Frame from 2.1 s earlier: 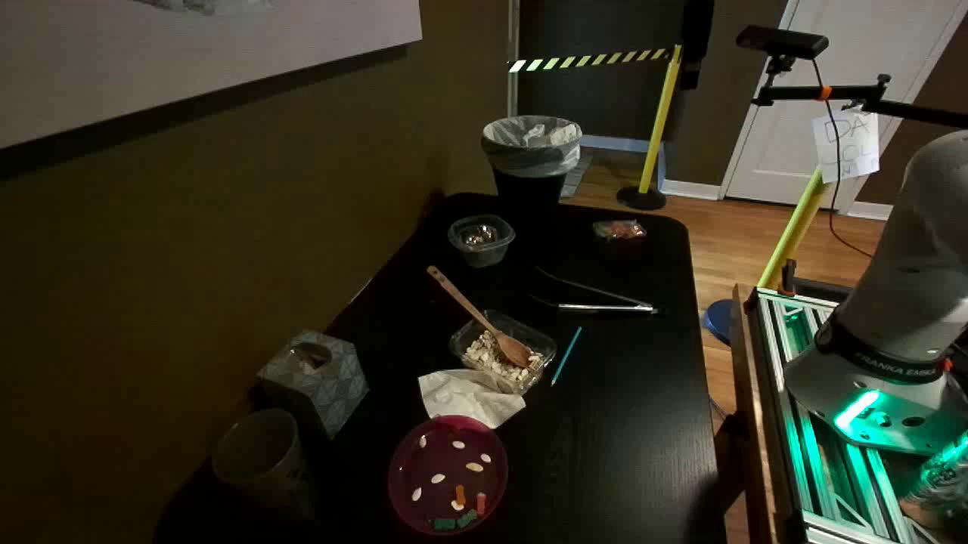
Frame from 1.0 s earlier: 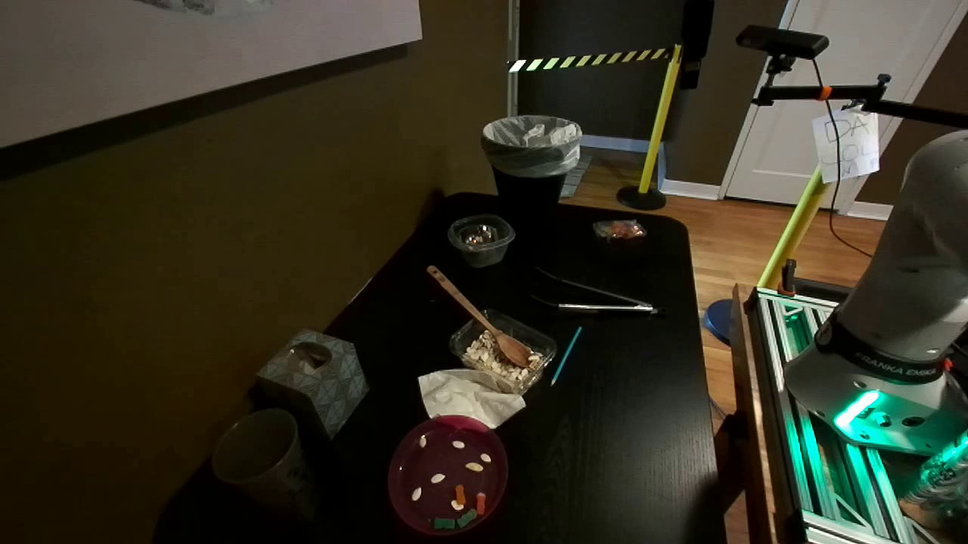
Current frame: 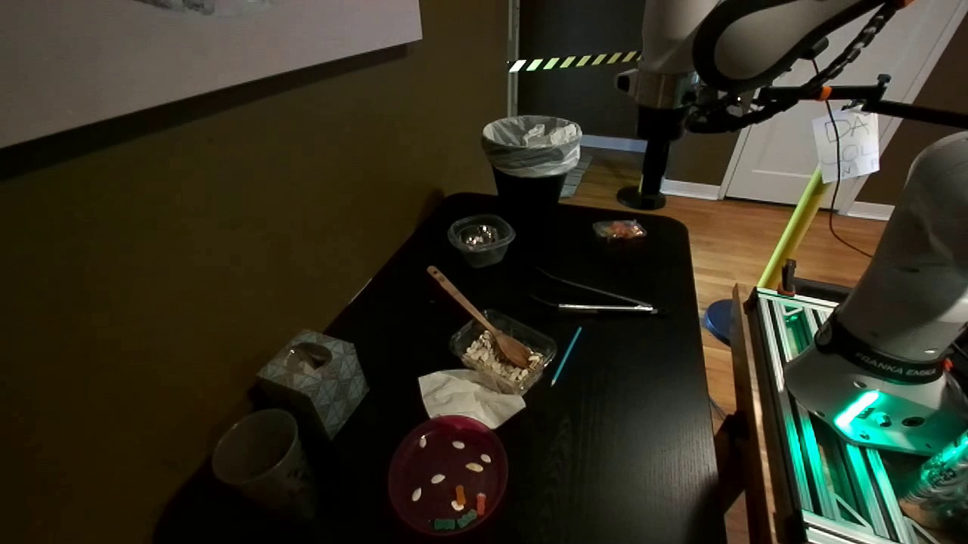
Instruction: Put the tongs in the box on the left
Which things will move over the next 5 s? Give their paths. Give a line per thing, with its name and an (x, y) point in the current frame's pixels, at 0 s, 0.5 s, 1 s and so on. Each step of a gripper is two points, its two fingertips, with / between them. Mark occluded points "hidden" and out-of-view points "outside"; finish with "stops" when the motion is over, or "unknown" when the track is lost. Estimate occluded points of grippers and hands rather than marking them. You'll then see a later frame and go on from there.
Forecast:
gripper: (652, 181)/(648, 207) (638, 170)/(631, 196) (613, 203)/(599, 223) (630, 261)/(615, 283) (623, 261)/(612, 284) (626, 294)/(625, 320) (620, 298)/(622, 325) (616, 298)/(619, 326) (599, 289)/(600, 316) (594, 282)/(594, 308) (592, 286)/(592, 311)

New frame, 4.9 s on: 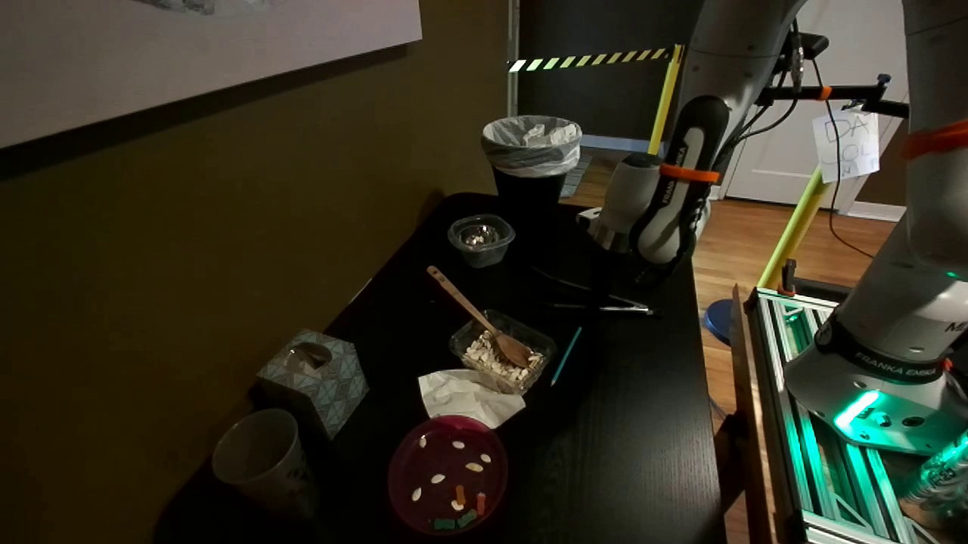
black and steel tongs: (587, 296) (587, 296) (582, 295) (561, 288) (541, 253) (526, 216) (520, 199) (516, 201) (468, 217) (421, 225) (410, 228)
gripper: (592, 286)/(592, 311) (593, 290)/(593, 315) (590, 299)/(590, 313) (571, 306)/(571, 308) (536, 279)/(536, 279) (522, 243)/(522, 243) (513, 228)/(513, 228) (509, 228)/(509, 228) (456, 265)/(456, 265) (412, 276)/(412, 276) (415, 280)/(415, 280)

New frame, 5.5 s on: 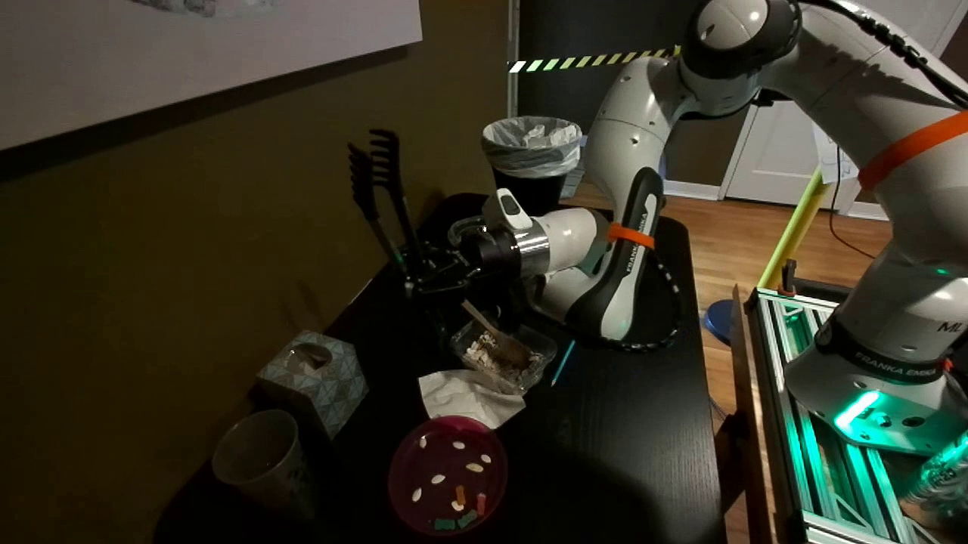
black and steel tongs: (398, 231) (357, 279) (321, 282) (304, 288) (300, 295) (297, 300) (286, 303) (285, 306) (285, 309) (284, 312) (287, 320)
wooden spoon: (482, 320) (482, 320) hidden (482, 322) (481, 323) (481, 323) (479, 323) (478, 323) (477, 324) (476, 327) (473, 338)
gripper: (379, 288)/(379, 288) (318, 332)/(318, 332) (292, 321)/(292, 321) (271, 324)/(271, 324) (265, 338)/(265, 338) (268, 346)/(268, 346) (264, 355)/(264, 355) (257, 354)/(257, 354) (273, 363)/(273, 363) (274, 342)/(274, 342) (283, 351)/(283, 351)

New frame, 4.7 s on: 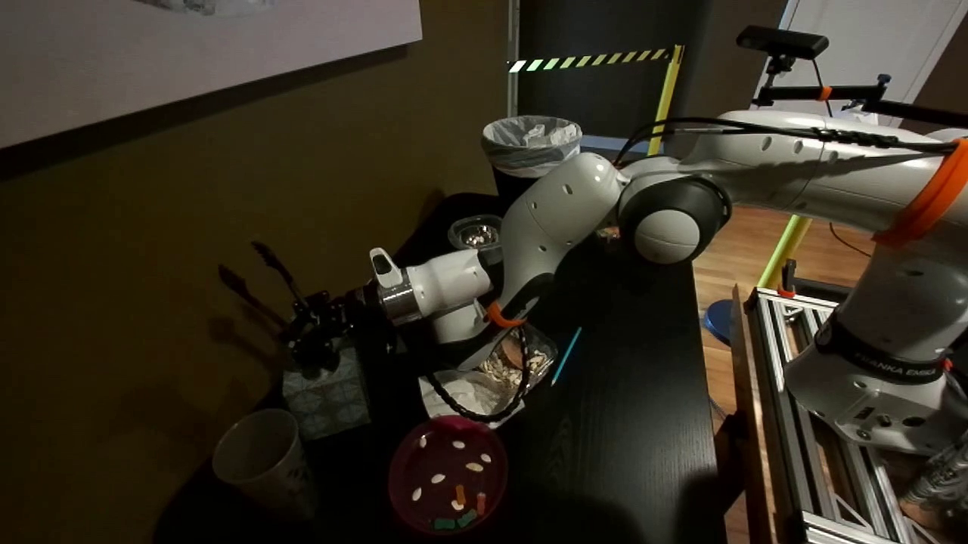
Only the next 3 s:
black and steel tongs: (283, 313) (290, 327) (270, 345) (271, 347) (270, 344) stops
wooden spoon: (475, 328) (472, 346) (470, 351) hidden (440, 385) stops
clear plastic container of seeds: (507, 355) (512, 361) (522, 359) (537, 354) stops
gripper: (276, 344)/(276, 344) (291, 361)/(291, 363) (295, 353)/(293, 377) (289, 336)/(283, 371) (271, 320)/(262, 352) (267, 300)/(267, 327) (271, 262)/(294, 279)

